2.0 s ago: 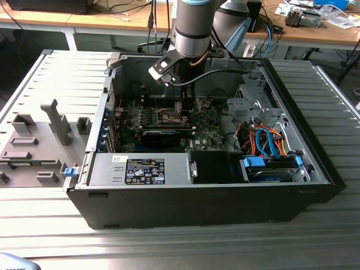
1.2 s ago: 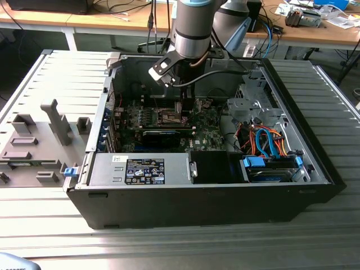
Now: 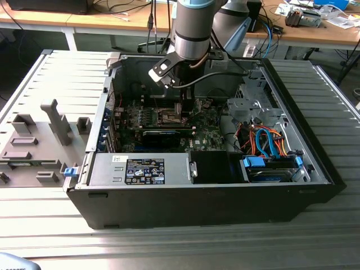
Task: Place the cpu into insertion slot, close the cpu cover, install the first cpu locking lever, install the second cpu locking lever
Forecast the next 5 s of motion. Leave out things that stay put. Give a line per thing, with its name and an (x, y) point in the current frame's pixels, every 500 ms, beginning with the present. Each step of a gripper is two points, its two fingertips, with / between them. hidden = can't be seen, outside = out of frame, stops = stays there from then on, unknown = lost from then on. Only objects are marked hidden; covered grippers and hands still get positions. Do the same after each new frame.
gripper: (184, 117)/(184, 106) (184, 117)/(184, 106) (184, 117)/(183, 106) (183, 117)/(182, 106) (182, 117)/(182, 106) (181, 117)/(181, 107) (181, 117)/(181, 107) (181, 117)/(180, 106) (178, 116)/(177, 106) (177, 117)/(176, 106) (175, 118)/(174, 107)

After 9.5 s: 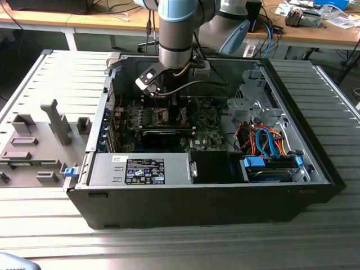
gripper: (172, 122)/(171, 111) (172, 119)/(171, 107) (172, 117)/(172, 111) (171, 116)/(171, 116) (171, 118)/(171, 118) (171, 119)/(171, 119) (171, 119)/(171, 119) (172, 118)/(172, 117) (175, 117)/(174, 117) (175, 114)/(175, 113) (175, 112)/(175, 112)

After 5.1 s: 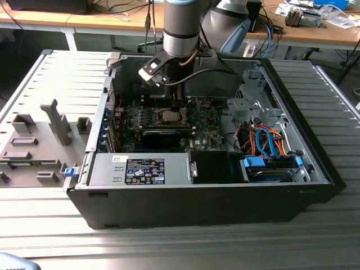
gripper: (175, 112)/(175, 111) (175, 109)/(175, 109) (175, 106)/(175, 106) (176, 104)/(175, 103) (176, 100)/(176, 100) (176, 99)/(176, 99) (176, 99)/(176, 99) (177, 100)/(177, 99) (178, 100)/(178, 99) (180, 100)/(180, 99) (182, 100)/(182, 99)

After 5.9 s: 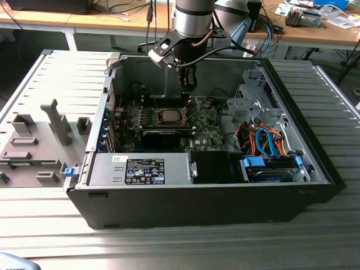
gripper: (184, 100)/(184, 99) (186, 100)/(185, 99) (188, 100)/(188, 99) (190, 100)/(190, 100) (191, 100)/(191, 100) (192, 100)/(192, 100) (194, 100)/(194, 100) (195, 100)/(195, 100) (196, 100)/(196, 100) stops

